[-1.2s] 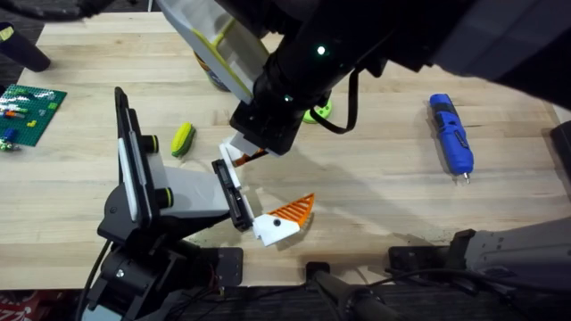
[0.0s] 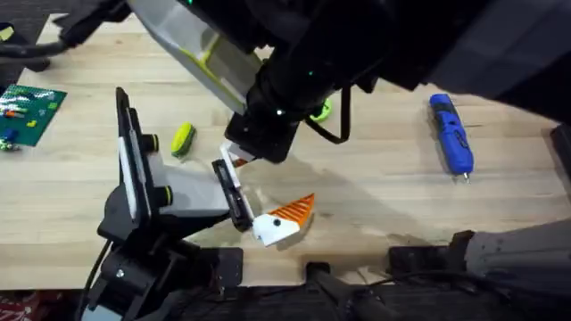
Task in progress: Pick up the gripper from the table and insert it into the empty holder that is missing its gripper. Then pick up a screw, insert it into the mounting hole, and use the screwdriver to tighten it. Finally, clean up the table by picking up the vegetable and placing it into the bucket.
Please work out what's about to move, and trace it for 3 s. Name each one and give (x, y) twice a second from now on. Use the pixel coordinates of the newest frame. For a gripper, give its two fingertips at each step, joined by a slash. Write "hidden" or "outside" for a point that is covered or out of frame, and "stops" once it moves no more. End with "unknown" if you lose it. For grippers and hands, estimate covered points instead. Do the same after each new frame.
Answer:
left gripper: (314, 193)/(225, 145) (314, 193)/(224, 146) (314, 194)/(224, 147) (315, 194)/(238, 147) (315, 193)/(289, 145) stops
right gripper: (239, 164)/(255, 143) (239, 164)/(256, 143) (239, 165)/(256, 143) (241, 165)/(257, 142) (244, 163)/(260, 140) (252, 153)/(266, 130) (253, 151)/(267, 128)

